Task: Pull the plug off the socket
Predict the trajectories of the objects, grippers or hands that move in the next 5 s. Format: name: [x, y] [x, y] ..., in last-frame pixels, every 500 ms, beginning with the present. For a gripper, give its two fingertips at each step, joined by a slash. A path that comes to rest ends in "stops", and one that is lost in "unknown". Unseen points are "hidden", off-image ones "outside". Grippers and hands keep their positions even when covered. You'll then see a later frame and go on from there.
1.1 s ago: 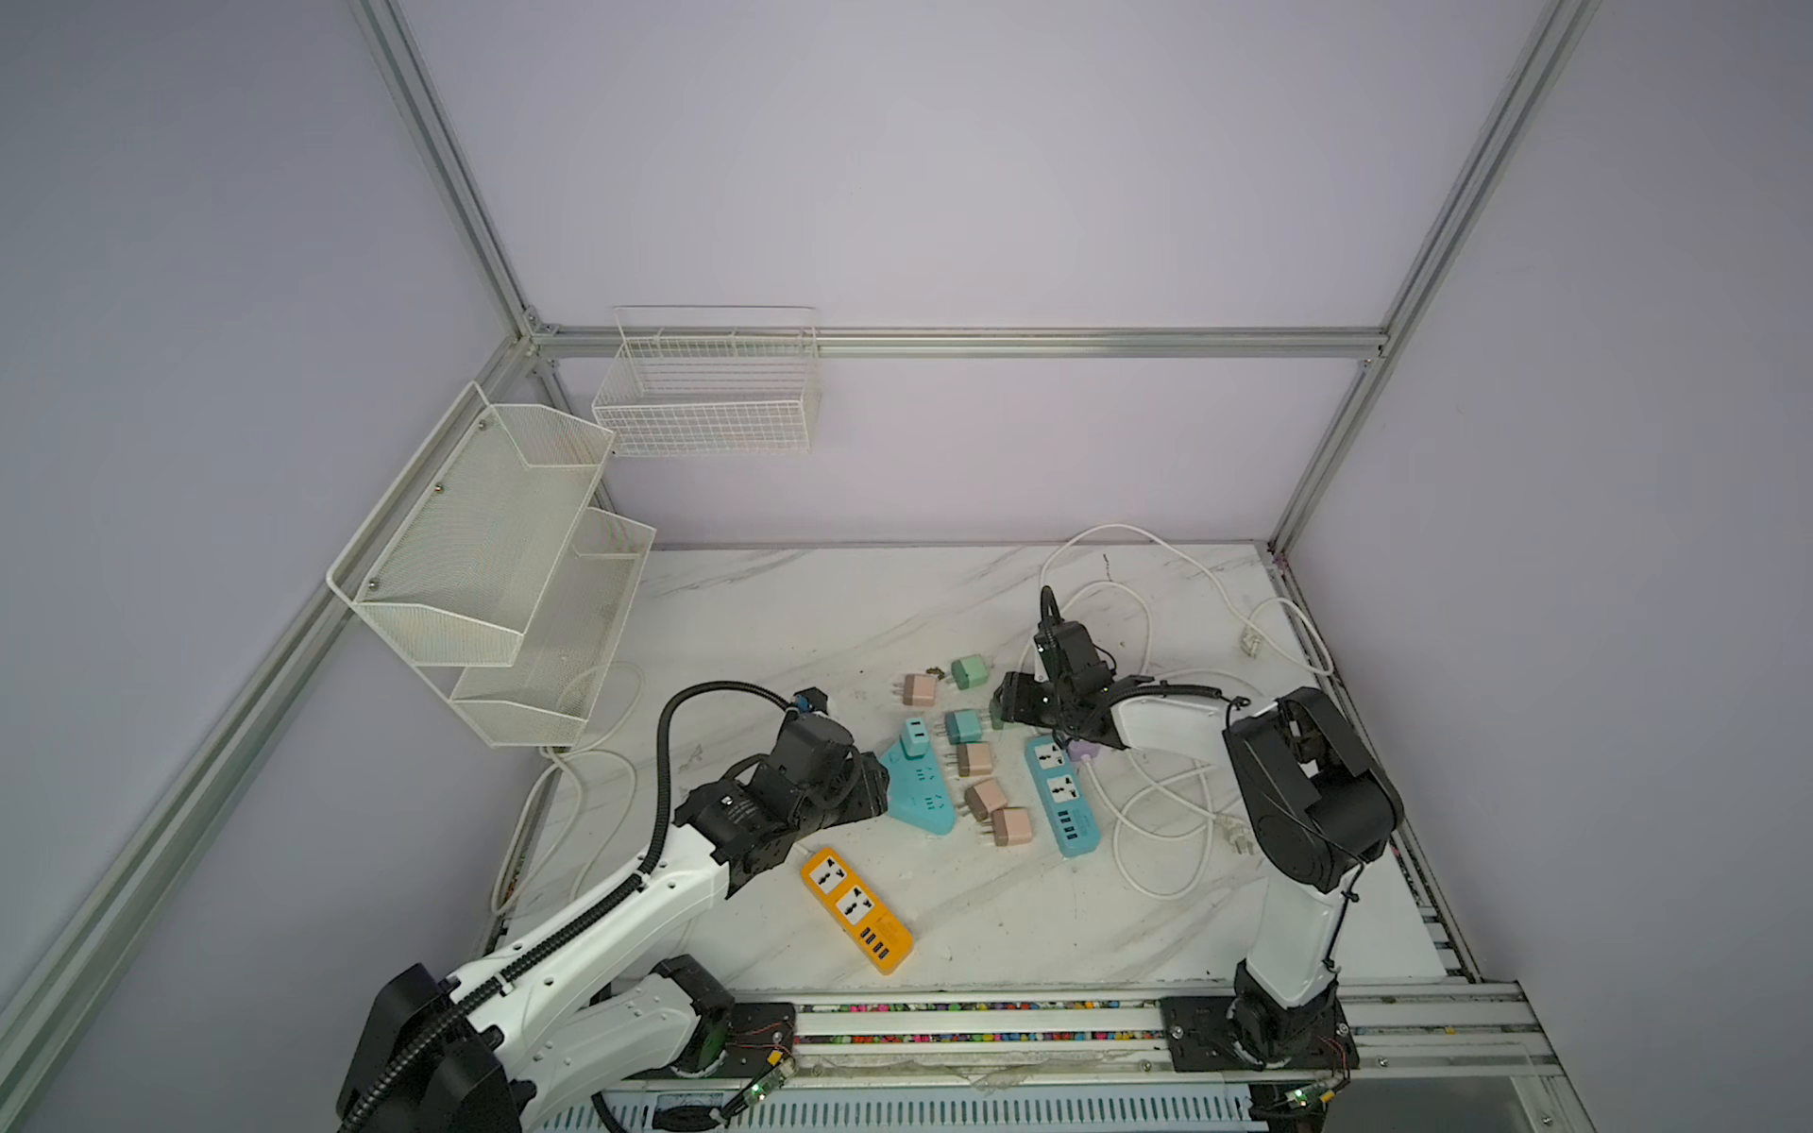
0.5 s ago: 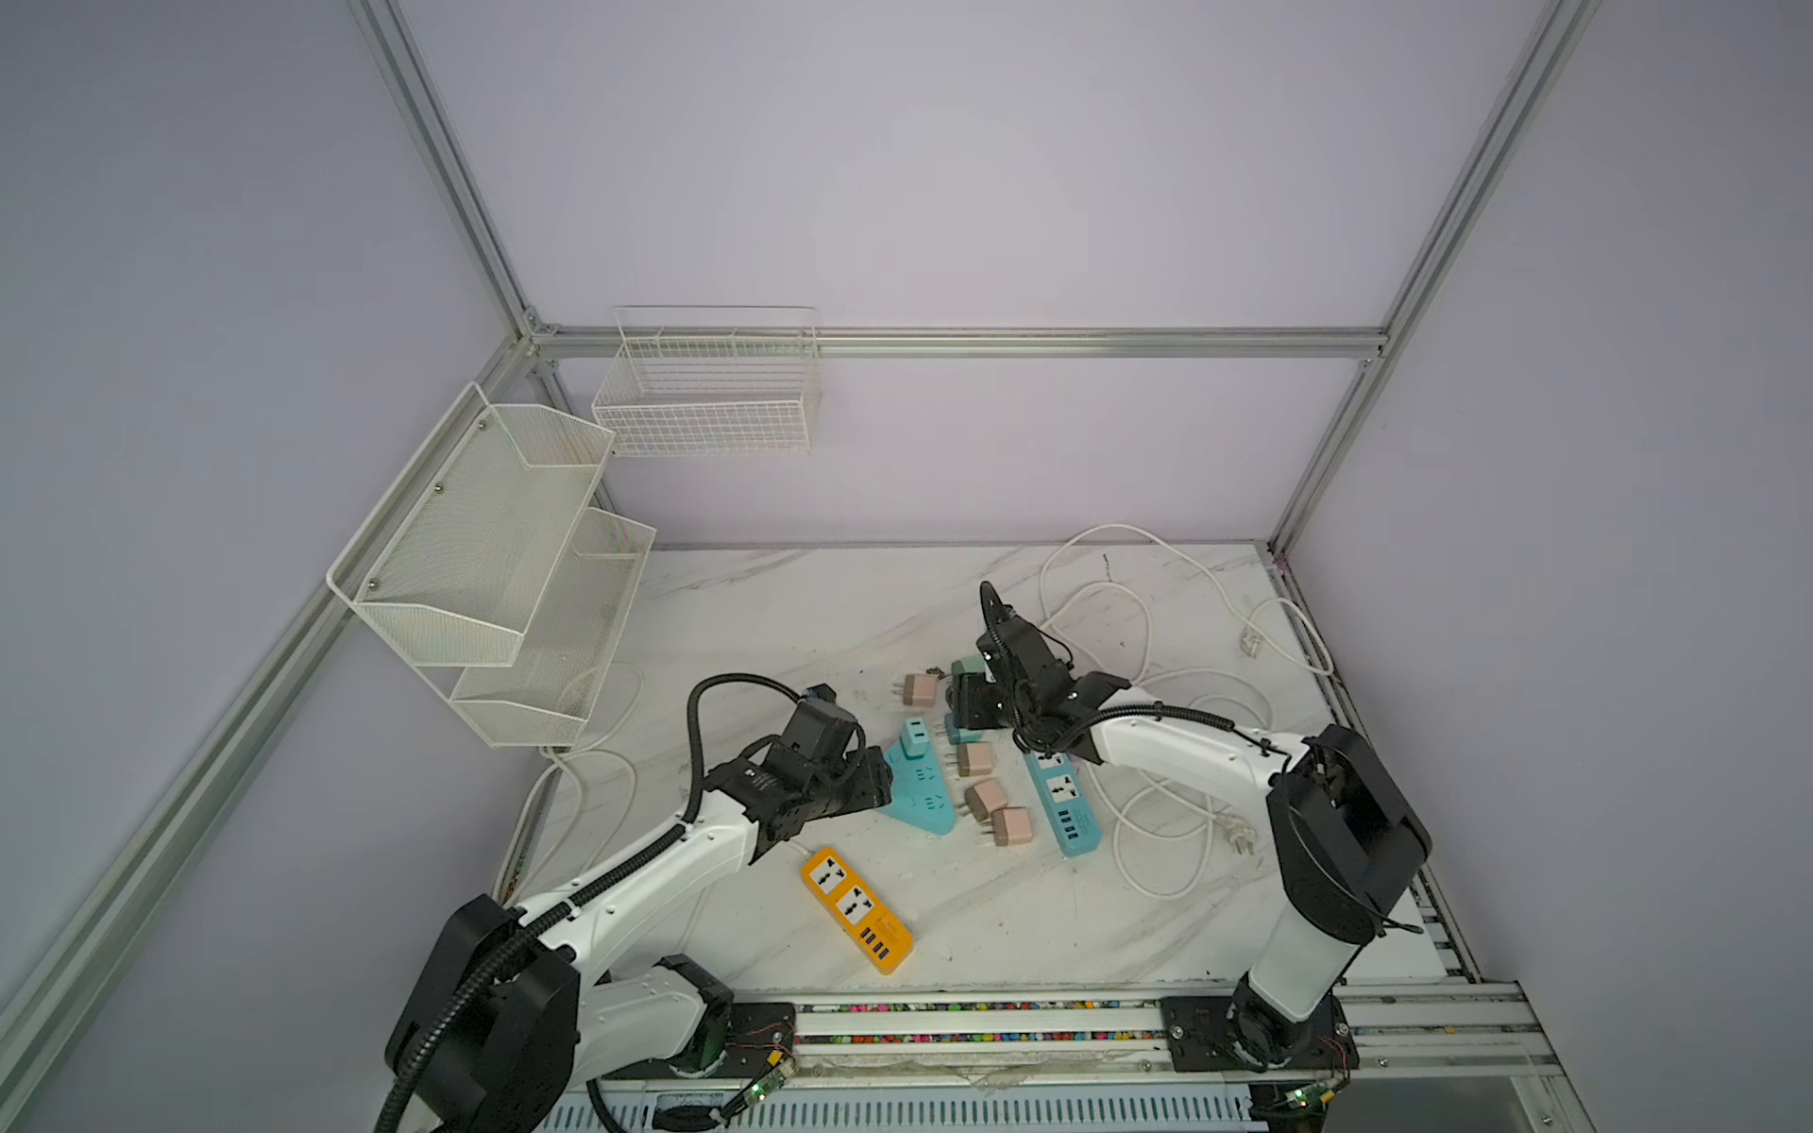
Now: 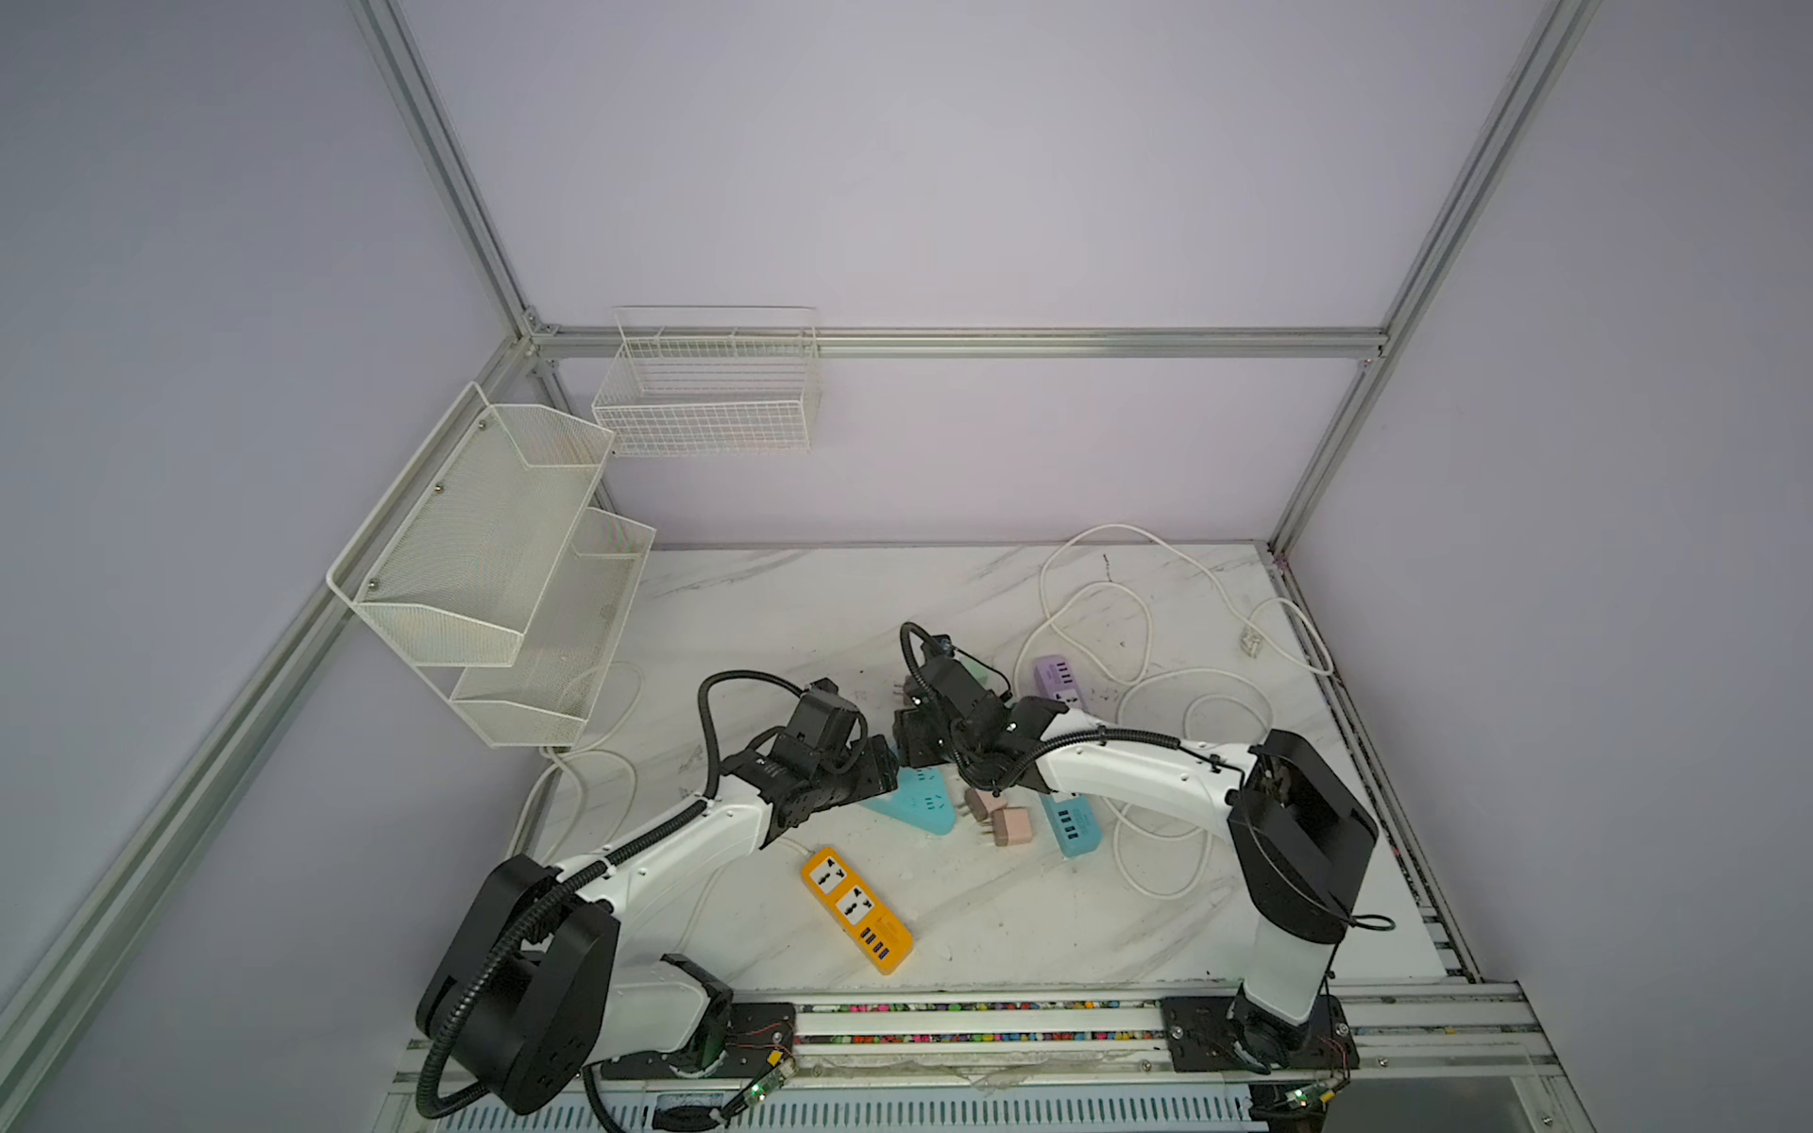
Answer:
robot's right gripper: [893, 730]/[934, 721] [894, 740]/[925, 733] [896, 745]/[916, 740] [893, 745]/[910, 741] [891, 746]/[908, 741] [894, 745]/[910, 740] [895, 746]/[912, 741] [899, 744]/[916, 739] [901, 743]/[918, 738] [902, 743]/[919, 737] [876, 727]/[893, 722]

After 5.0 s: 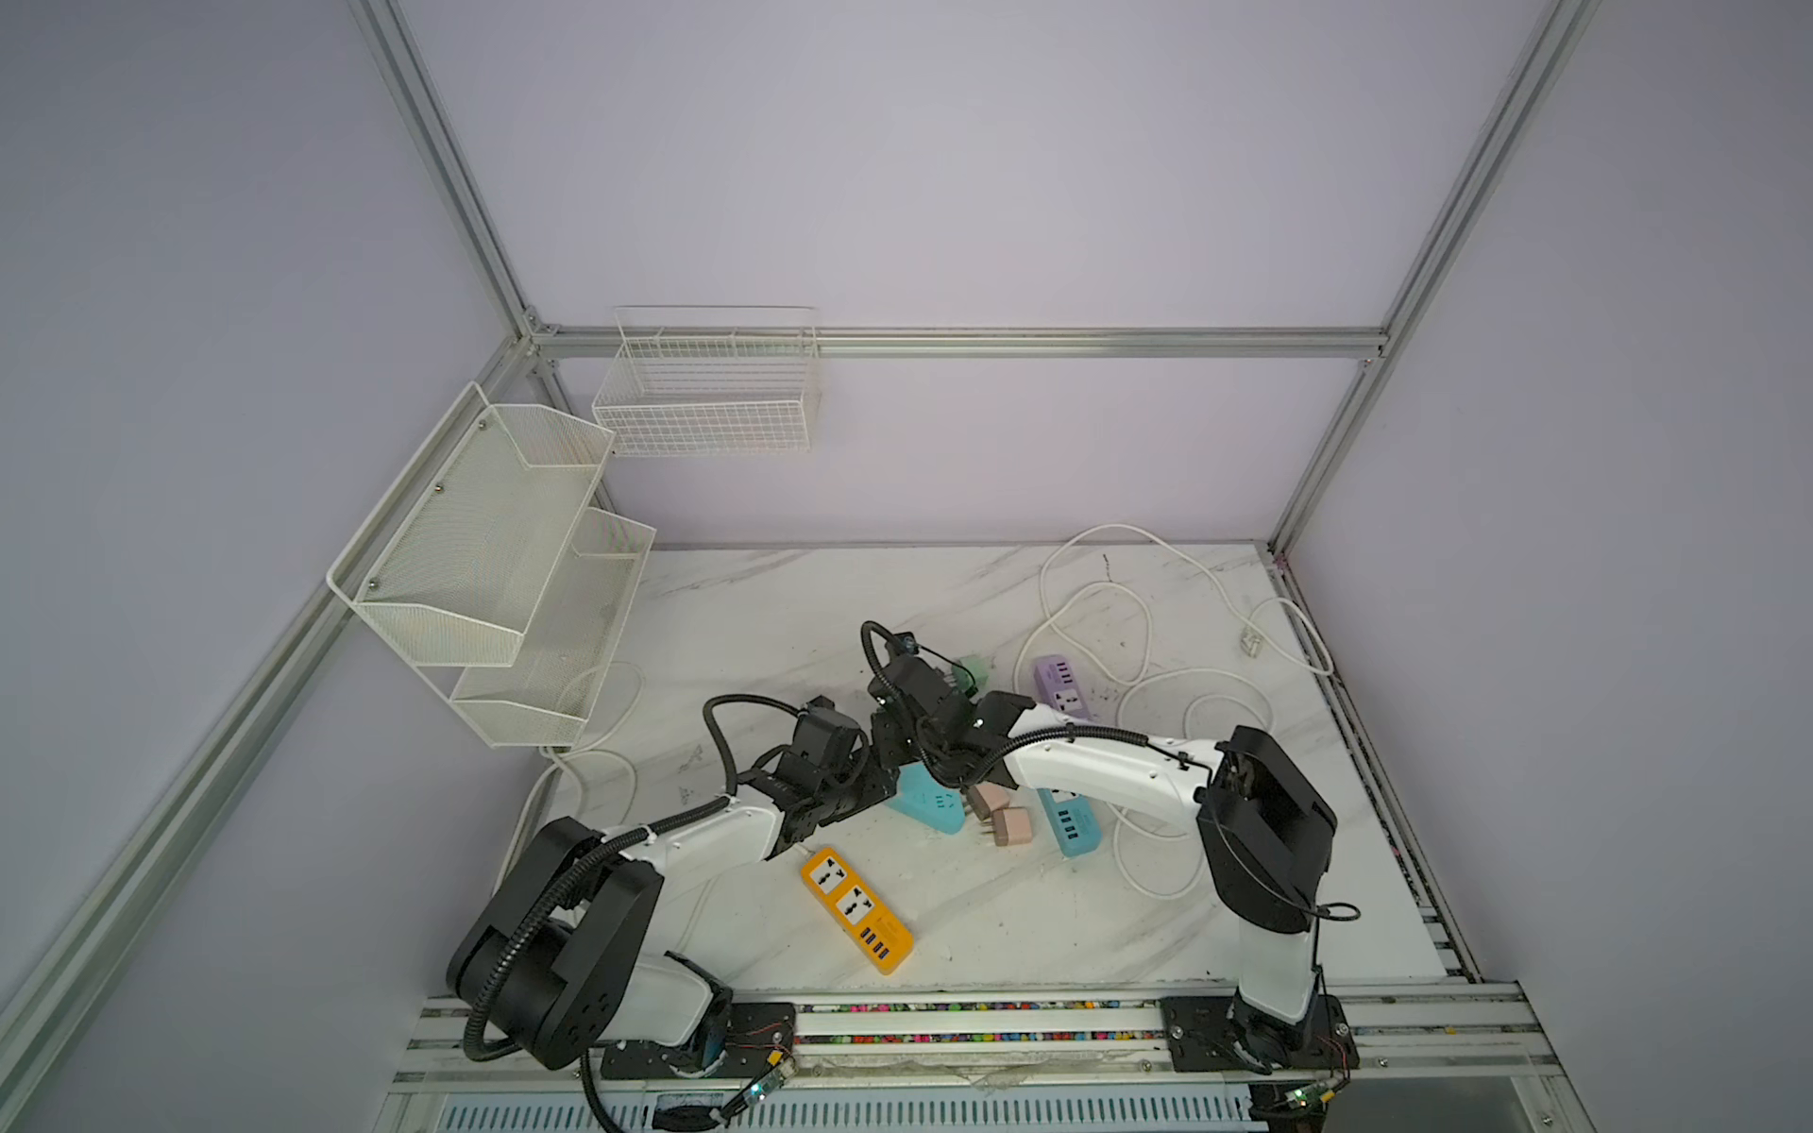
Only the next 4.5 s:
teal plug adapter: hidden hidden [988, 789] [962, 870] [955, 887] stops
robot's left gripper: [864, 795]/[892, 781] [864, 789]/[896, 775] [843, 784]/[882, 770] [829, 807]/[873, 794] [821, 821]/[866, 807] [825, 822]/[871, 808] [769, 791]/[841, 773] [657, 728]/[728, 695] [661, 721]/[730, 701] [680, 707]/[750, 695]
robot's right gripper: [876, 727]/[893, 722] [940, 714]/[958, 711] [980, 789]/[995, 788] [942, 871]/[956, 868] [940, 886]/[955, 884] [939, 885]/[970, 879] [969, 753]/[1036, 748] [1183, 640]/[1257, 663] [1166, 649]/[1233, 662] [1153, 652]/[1219, 656]

